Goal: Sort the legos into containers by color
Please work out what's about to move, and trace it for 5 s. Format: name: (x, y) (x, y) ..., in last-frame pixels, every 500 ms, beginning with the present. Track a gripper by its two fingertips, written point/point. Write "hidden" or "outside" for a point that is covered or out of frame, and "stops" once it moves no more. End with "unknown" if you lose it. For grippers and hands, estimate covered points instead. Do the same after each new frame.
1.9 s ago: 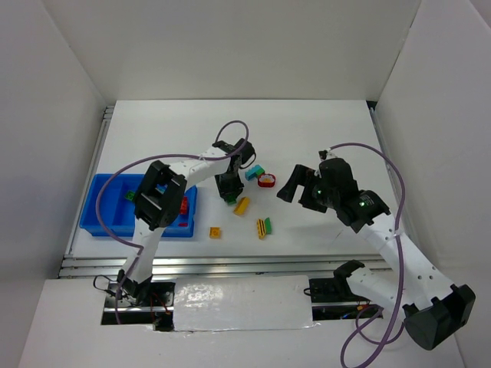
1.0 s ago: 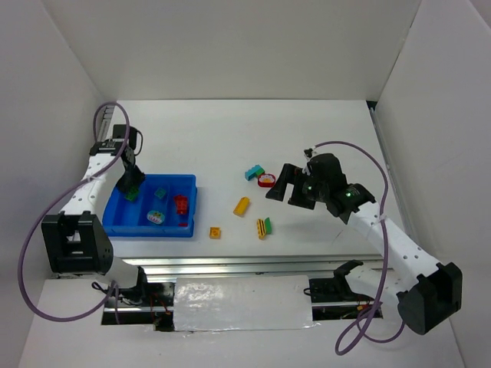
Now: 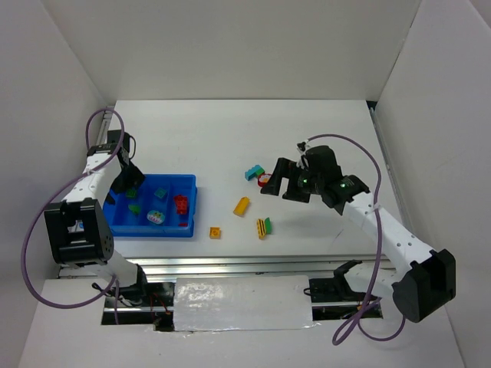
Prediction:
yellow black-striped lego: (261, 228) (261, 228) (261, 228) (263, 226) hidden (262, 219) (263, 218) (258, 214) (236, 186) (229, 184) (218, 178)
green lego brick: (268, 225) (268, 225) (268, 225) (268, 225) hidden hidden (264, 213) (259, 210) (243, 181) (239, 178) (248, 177)
robot's left gripper: (113, 203)/(134, 188) (126, 169)/(150, 155) (138, 179)/(164, 168) (146, 188)/(172, 178) (149, 195)/(175, 185) (151, 195)/(176, 185) (152, 196)/(177, 187) (156, 195)/(180, 188) (208, 186)/(216, 191) (226, 182)/(230, 189) (232, 185)/(233, 188)
robot's right gripper: (262, 190)/(283, 196) (261, 173)/(285, 178) (263, 202)/(287, 204) (259, 229)/(280, 226) (257, 232)/(273, 227) (255, 224)/(271, 222) (258, 213)/(272, 213) (257, 213)/(266, 212) (237, 176)/(241, 174) (232, 182)/(233, 180) (233, 180)/(233, 178)

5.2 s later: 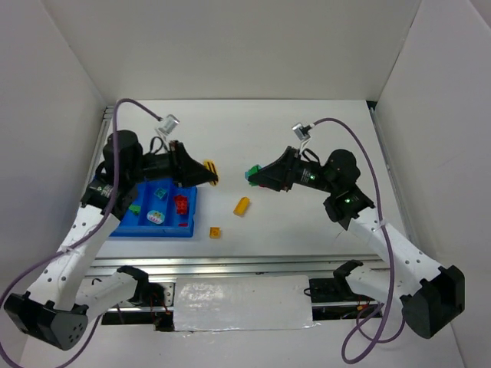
yellow black-striped lego: (211, 173) (146, 186) (99, 204) hidden hidden hidden hidden hidden hidden hidden hidden
green lego brick: (255, 175) (263, 183) (267, 190) hidden hidden hidden (262, 196) (261, 196) (261, 199) (260, 199) (232, 177)
robot's left gripper: (213, 173)/(217, 175) (114, 189)/(123, 181) (91, 210)/(99, 204) (86, 213)/(102, 199) (158, 155)/(180, 149) (234, 166)/(250, 180) (255, 173)/(262, 183) (257, 184)/(260, 191) (260, 188)/(262, 192) (262, 190)/(264, 194) (259, 181)/(263, 186)
robot's right gripper: (249, 177)/(250, 175) (261, 186)/(265, 184) (262, 193)/(265, 190) (259, 195)/(262, 192) (251, 191)/(254, 190) (249, 184)/(250, 186) (258, 199)/(257, 194) (257, 200)/(256, 194) (257, 203)/(255, 196) (256, 202)/(255, 195) (258, 208)/(253, 190)

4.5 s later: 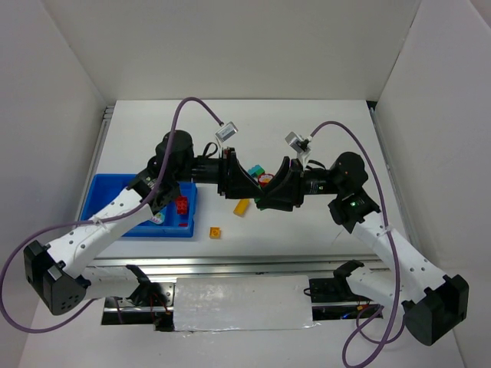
green lego brick: (260, 199) (230, 175) (198, 161) (155, 188) (124, 211) (120, 223) (120, 223) (120, 223) (120, 223) hidden hidden
long yellow lego: (242, 206) (242, 206) (242, 206) (242, 206) (242, 206) (242, 206) (242, 206) (242, 207) (238, 203) (237, 217) (240, 220)
robot's left gripper: (262, 190)/(264, 194) (257, 179)/(262, 183) (185, 150)/(194, 148) (118, 202)/(127, 196) (109, 209)/(129, 194) (122, 175)/(147, 161) (158, 169)/(184, 164) (165, 177)/(190, 175) (194, 183)/(213, 181) (227, 188)/(233, 190) (238, 205)/(239, 211)
robot's right gripper: (256, 202)/(255, 195) (258, 208)/(253, 190) (253, 198)/(263, 190) (255, 199)/(269, 193) (255, 202)/(269, 195) (248, 190)/(272, 194) (239, 201)/(259, 206) (239, 206)/(245, 208) (233, 201)/(237, 200) (231, 223)/(232, 219) (234, 220)/(234, 216)

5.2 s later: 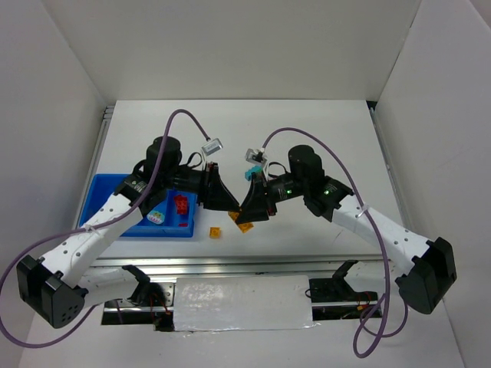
long yellow lego: (241, 220) (243, 218) (241, 208) (215, 180) (152, 179) hidden hidden (111, 195) hidden hidden hidden
robot's left gripper: (239, 205)/(240, 208) (238, 206)/(240, 212) (239, 206)/(240, 209) (221, 181)/(225, 183) (132, 173)/(139, 170) (97, 195)/(103, 192) (94, 196)/(106, 189) (92, 188)/(114, 175) (146, 186)/(172, 177) (147, 192)/(174, 183) (148, 193)/(175, 185)
robot's right gripper: (235, 220)/(235, 216) (237, 218)/(237, 214) (237, 223)/(238, 209) (237, 221)/(247, 209) (249, 219)/(265, 211) (248, 215)/(266, 208) (245, 218)/(263, 212) (231, 218)/(254, 214) (212, 234)/(236, 229) (208, 233)/(229, 230) (216, 231)/(225, 230)

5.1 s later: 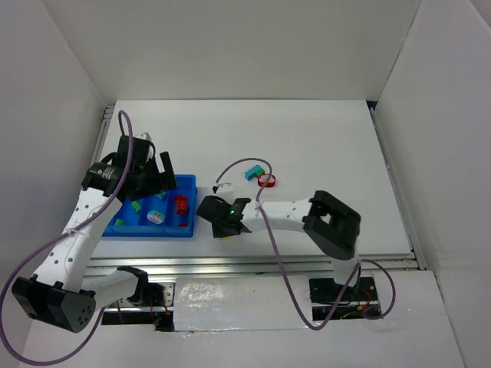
small square yellow lego: (225, 235) hidden hidden hidden (213, 181) (115, 184) hidden (110, 220) stops
robot's left gripper: (151, 193)/(177, 185) (208, 204)/(226, 198) (230, 213)/(243, 209) (240, 209)/(246, 208) (215, 181)/(222, 179) (105, 183)/(111, 177) (94, 199)/(106, 186) (92, 185)/(110, 167) (134, 180)/(161, 168) (143, 183)/(170, 173) (146, 184)/(173, 174)
robot's right gripper: (219, 232)/(228, 230) (220, 222)/(226, 215) (229, 212)/(234, 204) (233, 209)/(239, 201) (240, 209)/(257, 193) (246, 214)/(263, 198) (244, 218)/(259, 201) (246, 195)/(268, 188) (259, 185)/(283, 184) (258, 183)/(281, 182) (259, 181)/(275, 180)

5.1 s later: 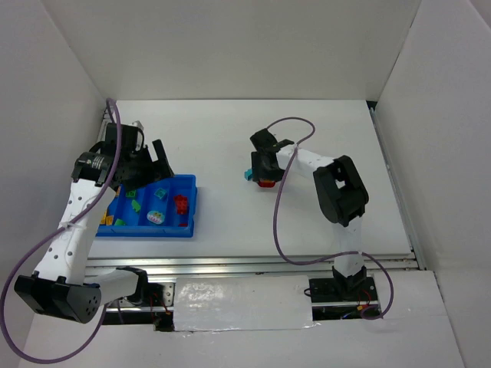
red rounded flower lego: (266, 180) (229, 187) (187, 201) (181, 206) (182, 208) stops
robot's left gripper: (146, 184)/(173, 174) (127, 189)/(154, 175) (104, 194)/(129, 173) (101, 194)/(128, 175) (103, 194)/(130, 175) (131, 184)/(158, 173) (209, 169)/(232, 174) (230, 172)/(246, 179) (239, 167)/(253, 174) (242, 175)/(248, 178) (238, 172)/(253, 179)
robot's right gripper: (259, 182)/(275, 181) (221, 186)/(240, 182) (172, 208)/(186, 198) (169, 217)/(181, 204) (169, 217)/(185, 200) (221, 163)/(245, 162) (284, 159)/(307, 172) (295, 176)/(318, 189) (293, 182)/(317, 193) (290, 183)/(314, 193) (285, 184)/(308, 193)

